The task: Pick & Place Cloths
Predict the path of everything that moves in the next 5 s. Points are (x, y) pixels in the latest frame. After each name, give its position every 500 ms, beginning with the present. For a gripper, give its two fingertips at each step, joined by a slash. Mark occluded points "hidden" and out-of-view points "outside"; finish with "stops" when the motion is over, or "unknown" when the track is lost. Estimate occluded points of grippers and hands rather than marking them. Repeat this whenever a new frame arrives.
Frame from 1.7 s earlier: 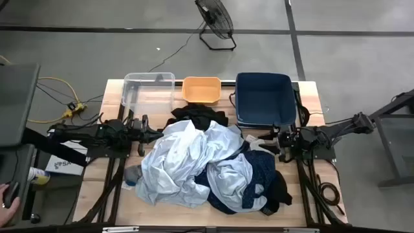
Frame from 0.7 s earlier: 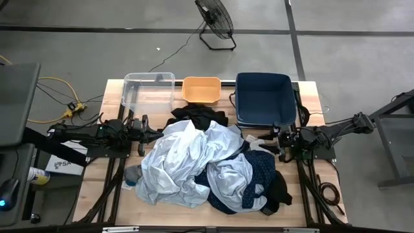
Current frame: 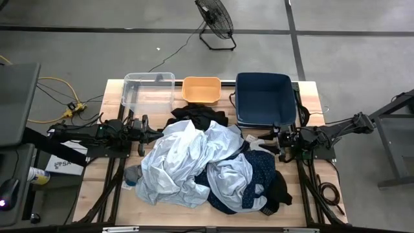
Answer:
robot's right gripper: (258, 145)/(257, 138) (258, 145)/(257, 138) (258, 145)/(257, 138) (258, 144)/(257, 138) (259, 152)/(257, 147) (258, 163)/(254, 152) (255, 185)/(250, 167) (249, 189)/(246, 171) (230, 180)/(229, 163) (237, 183)/(246, 173) (239, 182)/(248, 175)

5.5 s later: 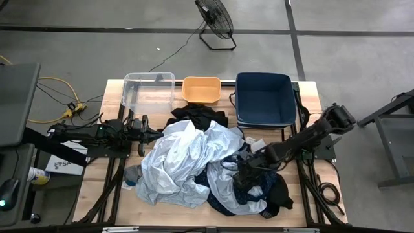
navy dotted shirt: (243, 182) (242, 180) (243, 166) (264, 125) (323, 76) (341, 67) (317, 61) (299, 60) (276, 57) (270, 68) (270, 83)
pale grey-blue shirt: (232, 184) (231, 179) (235, 151) (265, 91) (321, 47) (326, 50) (311, 47) (309, 52) (284, 49) (275, 55) (274, 66)
robot's right gripper: (240, 181)/(243, 178) (237, 165)/(237, 165) (253, 122)/(253, 122) (305, 64)/(305, 64) (388, 3)/(388, 2) outside outside outside outside (299, 9)/(300, 9) (297, 48)/(298, 48)

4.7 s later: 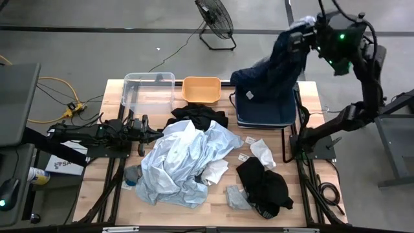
navy dotted shirt: (272, 76) (269, 87) (267, 97) (275, 104) (267, 95) (259, 98) (267, 107) stops
pale grey-blue shirt: (277, 60) (272, 71) (267, 82) (275, 85) (267, 91) (260, 102) (254, 104) (256, 102) stops
robot's right gripper: (303, 25)/(303, 25) (289, 56)/(289, 56) (279, 80)/(279, 80) (293, 75)/(293, 75) (278, 61)/(278, 61) (262, 79)/(262, 79) (272, 94)/(272, 94) (279, 101)/(280, 101) (274, 98)/(275, 98) (273, 96)/(281, 94) (272, 96)/(282, 95)

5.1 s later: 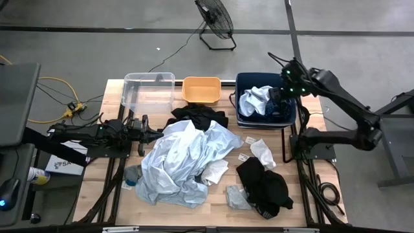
robot's left gripper: (164, 136)/(164, 136) (164, 135)/(164, 135) (163, 134)/(163, 134) (163, 137)/(163, 138) (164, 135)/(160, 143) (172, 142)/(170, 152) (180, 149)/(175, 159) (184, 156)/(178, 166) (187, 156)/(180, 168) (184, 157)/(181, 163) (183, 156)/(183, 157)
robot's right gripper: (272, 97)/(282, 95) (275, 103)/(284, 98) (275, 107)/(283, 102) (274, 107)/(283, 102) (272, 110)/(280, 105) (272, 113)/(279, 107) stops

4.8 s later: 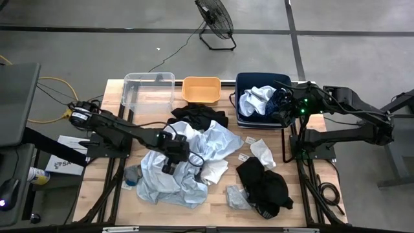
large light blue shirt: (183, 162) (190, 157) (193, 138) (198, 122) (207, 116) (210, 117) (205, 118) (203, 116) (205, 117) (216, 120) (236, 111)
robot's left gripper: (183, 159)/(182, 160) (190, 147)/(189, 148) (186, 120)/(185, 122) (193, 99)/(193, 101) (206, 96)/(206, 98) (212, 99)/(212, 100) (224, 98)/(224, 100) (237, 103)/(237, 104) (238, 101)/(238, 103) (235, 94)/(236, 102) (209, 72)/(216, 94)
robot's right gripper: (271, 115)/(278, 109) (271, 115)/(278, 109) (270, 114)/(276, 107) (258, 110)/(260, 99) (242, 119)/(242, 104) (230, 121)/(229, 102) (209, 128)/(207, 107) (202, 123)/(201, 100) (202, 115)/(202, 107) (213, 112)/(213, 111) (232, 104)/(233, 103)

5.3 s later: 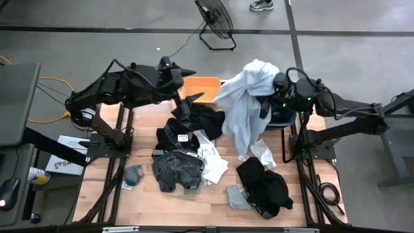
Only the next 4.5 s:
large light blue shirt: (247, 100) (253, 102) (259, 103) (265, 105) (266, 99) (266, 96) (264, 99) (262, 102) stops
robot's left gripper: (195, 72)/(203, 92) (177, 76)/(186, 93) (168, 74)/(178, 91) stops
robot's right gripper: (247, 88)/(248, 87) (263, 71)/(265, 71) (259, 79)/(260, 78) (266, 90)/(267, 90) (277, 62)/(279, 61) (269, 79)/(270, 78) (266, 102)/(267, 102) (259, 107)/(260, 107) (257, 112)/(258, 112) (254, 105)/(261, 105)

